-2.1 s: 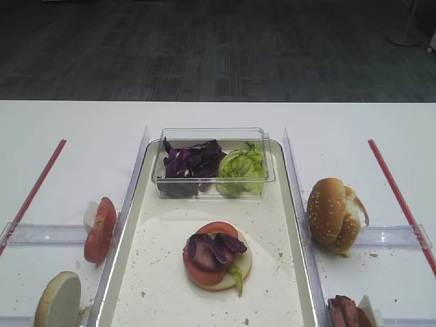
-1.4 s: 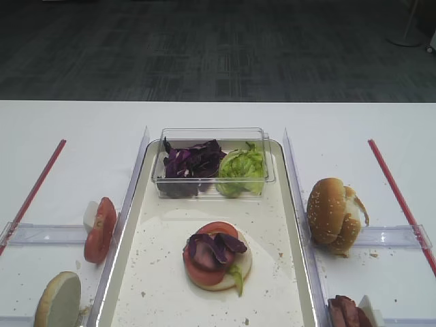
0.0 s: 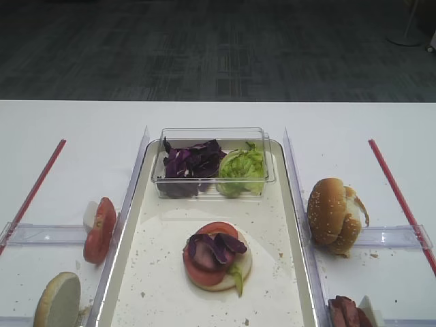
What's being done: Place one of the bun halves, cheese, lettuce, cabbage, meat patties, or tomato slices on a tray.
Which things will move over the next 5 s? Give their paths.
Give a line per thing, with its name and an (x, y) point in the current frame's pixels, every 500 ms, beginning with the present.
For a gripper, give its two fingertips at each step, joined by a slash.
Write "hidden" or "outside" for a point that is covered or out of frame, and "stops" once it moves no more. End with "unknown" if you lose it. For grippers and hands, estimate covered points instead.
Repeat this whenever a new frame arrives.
sesame bun top: (326, 211) (326, 211) (326, 211) (326, 211) (326, 210) (325, 210) (324, 209) (323, 208) (322, 205) (321, 202) (294, 198)
robot's right gripper: outside outside (405, 185)/outside (389, 179)/outside (312, 187)/(361, 188) (293, 199)/(340, 202) (291, 198)/(332, 201) (299, 206)/(326, 207) (308, 207)/(323, 207) (310, 204)/(324, 204) (303, 189)/(317, 189)

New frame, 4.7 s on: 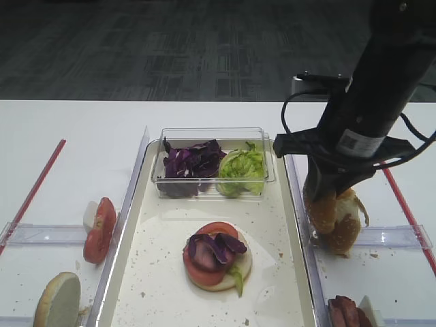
sesame bun top: (321, 201) (274, 195) (217, 173) (213, 199) (210, 215) (206, 231) (203, 247) (204, 251) (205, 254) stops
robot's right gripper: (309, 198)/(324, 198) (271, 188)/(285, 190) (206, 157)/(218, 164) (207, 182)/(218, 189) (197, 208)/(208, 214) (194, 226)/(205, 232) (196, 234)/(208, 239) (199, 234)/(211, 238) (202, 240)/(240, 249) (204, 223)/(245, 231) (213, 202)/(256, 208)

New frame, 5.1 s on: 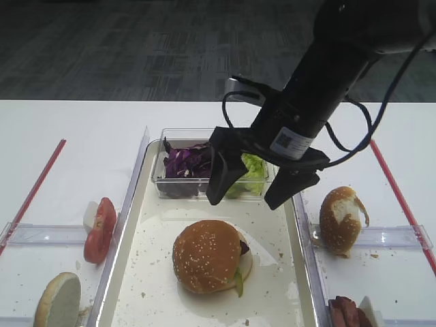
robot's right gripper: (216, 200)/(260, 206) (249, 204)/(294, 203) (263, 205)/(310, 201) (258, 175)/(304, 172) (311, 157)/(359, 157) (383, 147)/(434, 149) (402, 177)/outside outside outside outside outside

